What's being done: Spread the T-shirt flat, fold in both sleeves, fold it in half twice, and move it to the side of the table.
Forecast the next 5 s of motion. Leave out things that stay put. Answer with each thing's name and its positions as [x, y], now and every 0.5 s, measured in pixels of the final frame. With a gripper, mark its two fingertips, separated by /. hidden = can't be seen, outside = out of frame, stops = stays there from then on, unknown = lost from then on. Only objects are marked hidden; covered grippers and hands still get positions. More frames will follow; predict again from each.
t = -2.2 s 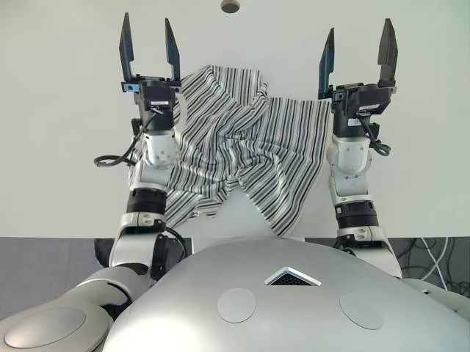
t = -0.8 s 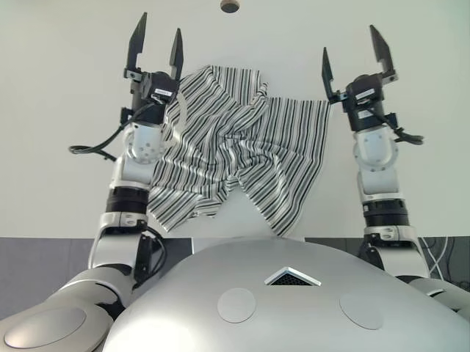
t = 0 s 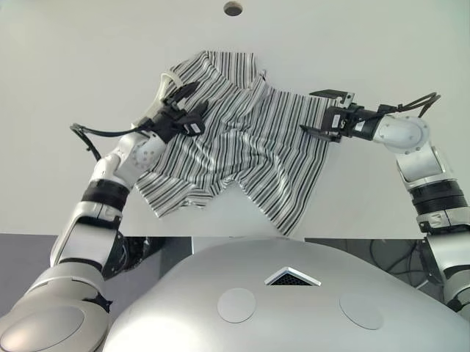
striped T-shirt: [233, 139] [238, 131] [238, 131] [238, 130] [238, 131] [246, 127] [276, 112] [277, 112] [277, 112] [264, 123] [258, 128]
left gripper: [199, 82]/[209, 101] [208, 59]/[221, 80] [134, 13]/[183, 23] [200, 38]/[224, 65] [158, 7]/[195, 33] [186, 37]/[216, 63] [256, 105]/[264, 130] [245, 126]/[248, 149] [234, 147]/[232, 168] [201, 162]/[200, 183] [196, 167]/[195, 189]
right gripper: [300, 125]/[308, 94] [316, 130]/[328, 96] [287, 42]/[317, 17] [245, 85]/[244, 50] [226, 67]/[229, 28] [241, 73]/[249, 40] [300, 54]/[308, 25] outside outside [404, 0]/[459, 0] [335, 151]/[349, 124]

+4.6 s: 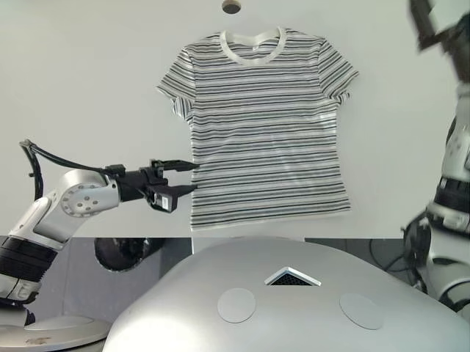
striped T-shirt: [262, 126] [257, 129] [258, 131] [259, 132] [259, 133] [260, 133] [260, 133] [261, 133] [261, 133] [263, 135] [266, 137]
left gripper: [200, 166]/[198, 186] [195, 168]/[194, 190] [152, 108]/[164, 122] [108, 48]/[134, 54] [80, 6]/[114, 7] [115, 38]/[136, 41] [150, 69]/[157, 74] [173, 89]/[172, 94] [175, 80]/[175, 84] [207, 77]/[207, 80] [253, 90]/[257, 98]
right gripper: [404, 0]/[459, 0] [317, 188]/[322, 155] [318, 190]/[322, 155] [318, 192]/[322, 156] [328, 179]/[333, 145] [377, 110]/[386, 89] [425, 41]/[438, 33] [450, 0]/[469, 0] [437, 2]/[469, 0] [417, 11]/[469, 0] [391, 47]/[439, 29]

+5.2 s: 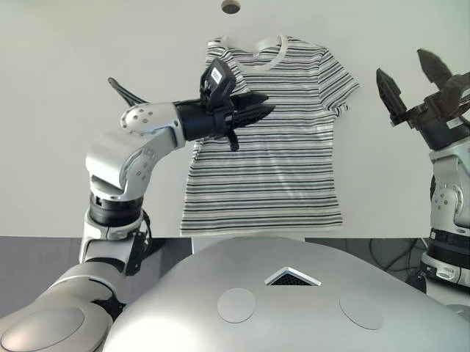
left gripper: [269, 97]/[275, 107] [195, 27]/[207, 34] [206, 36]/[217, 44] [208, 44]/[219, 52] [212, 47]/[223, 55] [217, 53]/[228, 61] [222, 58]/[232, 66] [211, 76]/[221, 84] [188, 179]/[189, 188] [180, 219]/[176, 228] [182, 217]/[175, 227]
right gripper: [378, 68]/[419, 49] [355, 90]/[377, 89] [343, 83]/[364, 78] [343, 84]/[349, 82] [345, 82]/[348, 81] [318, 83]/[321, 81] [292, 84]/[294, 81] [282, 102]/[289, 95] [343, 168]/[347, 159] [366, 192]/[369, 183] [362, 190]/[365, 181]

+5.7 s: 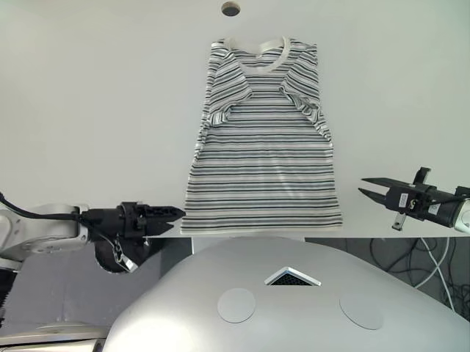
striped T-shirt: [263, 142] [263, 142] [263, 142] [264, 142] [264, 142] [264, 141] [264, 140] [262, 142] [259, 149] [257, 137] [256, 113]
left gripper: [186, 213]/[174, 226] [195, 214]/[181, 227] [200, 221]/[196, 224] [212, 215]/[210, 217] [213, 213]/[211, 215] [216, 208]/[213, 211] [218, 204]/[216, 207] [207, 206]/[205, 209] [177, 218]/[174, 221] [173, 156]/[170, 162] [169, 81]/[170, 87]
right gripper: [358, 188]/[361, 179] [354, 186]/[357, 177] [354, 186]/[357, 177] [360, 202]/[361, 186] [343, 224]/[339, 207] [340, 219]/[336, 207] [336, 215]/[333, 207] [343, 207]/[340, 202] [365, 195]/[361, 188] [371, 166]/[366, 157] [336, 60]/[336, 54]

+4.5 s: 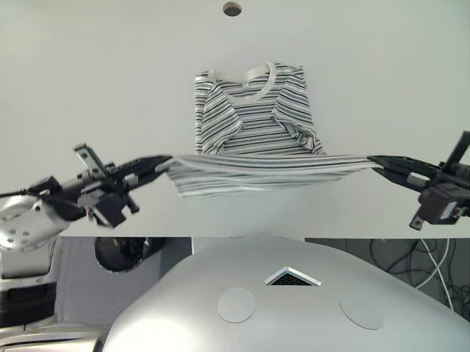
striped T-shirt: [257, 137] [256, 113] [254, 110] [251, 106] [253, 105] [275, 114] [281, 124] [278, 133] stops
left gripper: [173, 156]/[170, 162] [169, 81]/[170, 87] [143, 52]/[165, 56] [117, 23]/[161, 25] [101, 0]/[160, 0] [122, 0]/[176, 0] [160, 61]/[190, 69] [206, 145]/[206, 164] [240, 159]/[231, 183] [238, 167]/[233, 181] [236, 175]/[234, 179]
right gripper: [371, 166]/[366, 157] [336, 60]/[336, 54] [315, 64]/[317, 53] [294, 68]/[298, 53] [282, 80]/[287, 62] [307, 124]/[305, 111] [319, 142]/[320, 124] [327, 143]/[336, 116] [351, 147]/[370, 111] [346, 151]/[363, 117] [340, 155]/[356, 123]

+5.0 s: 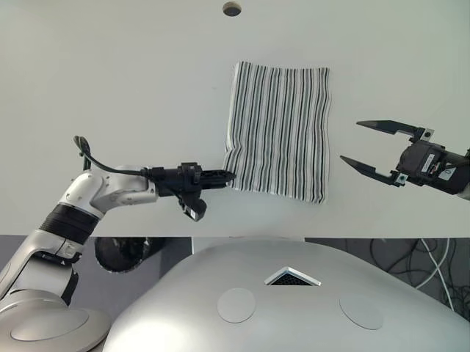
striped T-shirt: [278, 131] [277, 130] [276, 130] [274, 129] [273, 132] [272, 151] [271, 158] [270, 145] [271, 139] [275, 134] [275, 134]
left gripper: [236, 175]/[234, 179] [235, 174]/[233, 178] [234, 173]/[232, 177] [234, 173]/[231, 177] [234, 180]/[231, 183] [232, 197]/[229, 203] [227, 179]/[223, 187] [219, 130]/[218, 136] [212, 108]/[216, 119] [194, 67]/[210, 90] [175, 30]/[203, 57]
right gripper: [340, 155]/[356, 123] [327, 171]/[335, 141] [315, 187]/[314, 159] [305, 193]/[300, 175] [304, 189]/[301, 183] [320, 198]/[316, 191] [332, 181]/[327, 173] [320, 134]/[316, 128] [302, 115]/[301, 106] [283, 122]/[286, 105] [261, 142]/[264, 127]

